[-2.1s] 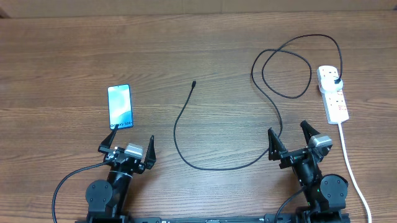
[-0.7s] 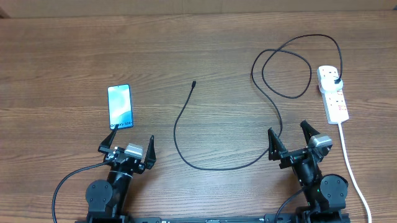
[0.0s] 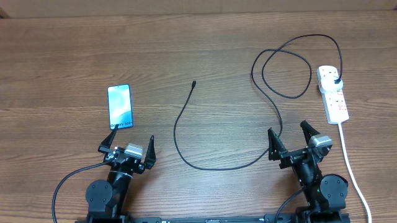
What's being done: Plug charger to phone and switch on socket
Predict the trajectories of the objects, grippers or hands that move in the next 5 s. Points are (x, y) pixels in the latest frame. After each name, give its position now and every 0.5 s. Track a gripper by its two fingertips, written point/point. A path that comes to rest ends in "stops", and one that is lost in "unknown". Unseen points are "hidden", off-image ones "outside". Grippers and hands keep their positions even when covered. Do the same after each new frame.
robot's left gripper: (119, 126)/(152, 136) (119, 126)/(152, 136) (119, 126)/(152, 136) (117, 124)/(151, 133) (115, 122)/(149, 129) (111, 94)/(147, 102) (115, 84)/(149, 87) (123, 91)/(150, 87) (115, 101)/(143, 92) (102, 99)/(131, 89) (105, 107)/(132, 96)
robot's right gripper: (272, 129)/(302, 122) (272, 129)/(302, 122) (272, 129)/(302, 122) (270, 131)/(299, 123) (273, 132)/(305, 123) (279, 123)/(312, 115) (269, 106)/(299, 101) (252, 99)/(277, 99) (250, 101)/(275, 101) stops

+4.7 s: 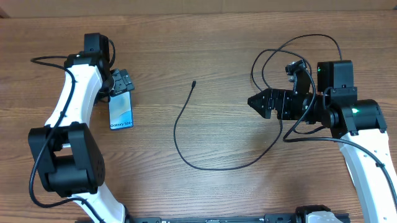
blue-screen smartphone: (120, 107) (120, 107) (120, 107) (120, 107) (120, 107) (120, 107) (122, 107) (122, 107) (126, 99) (129, 98) (128, 102)
robot's left gripper: (99, 100)/(126, 89) (106, 106)/(132, 96) (106, 103)/(133, 95) (106, 104)/(133, 97) (110, 108)/(137, 102) (110, 108)/(136, 102) (111, 109)/(133, 102) (111, 108)/(132, 102) (118, 103)/(138, 95) (121, 100)/(141, 91) (117, 113)/(137, 104)

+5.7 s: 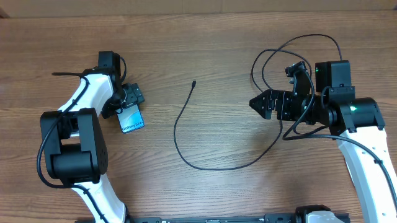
blue-screen smartphone: (127, 110) (130, 105) (133, 100) (138, 97) (140, 108) stops
robot's left gripper: (114, 113)/(137, 102) (116, 113)/(137, 103) (123, 102)/(143, 91) (126, 96)/(146, 85) (128, 112)/(148, 102) (127, 111)/(150, 100) (127, 112)/(152, 103) (130, 115)/(154, 107) (132, 116)/(152, 109) (128, 118)/(153, 109) (129, 115)/(153, 105)

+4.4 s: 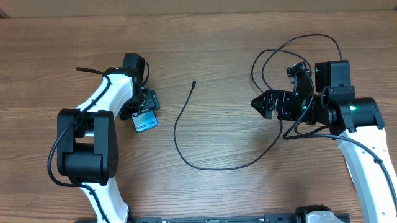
blue-screen smartphone: (140, 109) (141, 107) (138, 107) (138, 107) (138, 107) (136, 109) (136, 109) (135, 110) (134, 110) (133, 110) (130, 98)
robot's left gripper: (130, 117)/(153, 110) (128, 114)/(154, 104) (125, 117)/(148, 103) (125, 115)/(148, 100) (125, 116)/(147, 99) (127, 122)/(150, 108) (127, 121)/(150, 108) (129, 120)/(149, 108) (122, 119)/(145, 103) (124, 116)/(142, 105) (122, 104)/(140, 92)

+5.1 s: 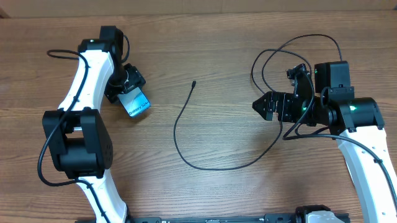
blue-screen smartphone: (129, 95) (143, 89) (152, 87) (161, 89) (165, 90) (168, 88) (171, 87) (172, 88) (173, 91) (173, 95) (178, 96)
robot's left gripper: (121, 100)/(139, 88) (139, 95)/(155, 80) (157, 92)/(168, 73) (163, 100)/(172, 79) (166, 101)/(173, 79) (166, 98)/(173, 75) (168, 97)/(174, 74) (169, 97)/(175, 74) (173, 100)/(180, 78) (173, 106)/(183, 86) (180, 107)/(190, 87)
robot's right gripper: (255, 106)/(282, 108) (255, 105)/(281, 107) (252, 99)/(277, 104) (251, 97)/(275, 106) (252, 92)/(274, 104) (244, 89)/(267, 100) (243, 89)/(266, 100) (243, 91)/(266, 102) (243, 91)/(266, 102) (243, 90)/(266, 101) (213, 97)/(233, 105)

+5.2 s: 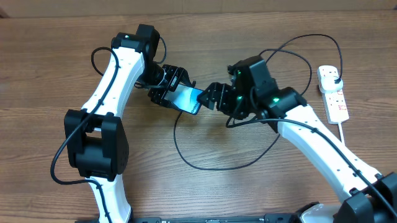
blue-screen smartphone: (180, 97) (182, 97) (184, 98) (185, 99) (187, 98) (189, 97) (218, 81) (237, 33) (228, 24) (223, 26) (219, 27)
robot's left gripper: (180, 107)/(190, 87) (183, 108)/(193, 88) (188, 109)/(198, 89) (188, 109)/(198, 89) (188, 108)/(198, 88) (187, 110)/(201, 83) (201, 83)/(217, 60) (217, 52)/(225, 32) (221, 31)/(224, 16) (221, 22)/(222, 15) (221, 19)/(221, 18)
robot's right gripper: (199, 99)/(218, 106) (190, 101)/(204, 106) (192, 102)/(201, 105) (194, 101)/(199, 103) (196, 101)/(197, 102) (199, 98)/(199, 98) (226, 80)/(226, 80) (240, 39)/(240, 39) (230, 31)/(230, 31) (223, 34)/(223, 34) (223, 30)/(223, 36)

